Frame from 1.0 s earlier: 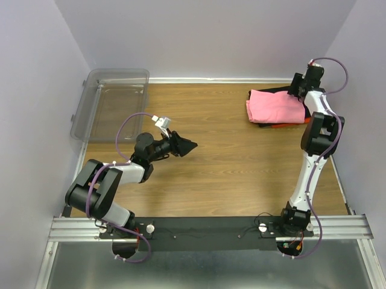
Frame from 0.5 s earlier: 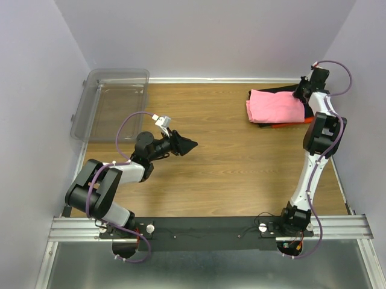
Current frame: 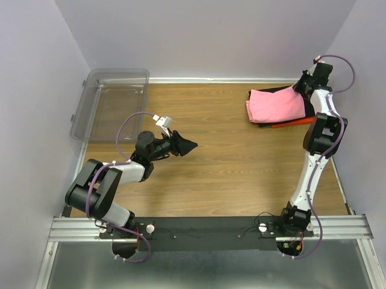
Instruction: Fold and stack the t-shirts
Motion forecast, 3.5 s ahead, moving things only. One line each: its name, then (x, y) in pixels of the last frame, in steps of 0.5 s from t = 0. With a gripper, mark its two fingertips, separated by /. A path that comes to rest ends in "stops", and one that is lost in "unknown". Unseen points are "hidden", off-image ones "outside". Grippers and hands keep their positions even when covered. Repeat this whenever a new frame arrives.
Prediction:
robot's left gripper: (192, 141)/(197, 143) (194, 136)/(200, 138) (199, 137)/(204, 139) (195, 139)/(201, 141) (192, 142)/(198, 145) (186, 136)/(193, 139) (143, 120)/(162, 124) (125, 125)/(148, 126)
robot's right gripper: (293, 88)/(293, 88) (290, 95)/(300, 97) (284, 88)/(295, 89) (257, 108)/(257, 108) (256, 124)/(256, 124) (260, 111)/(266, 106) (272, 121)/(292, 116) (286, 118)/(307, 123)

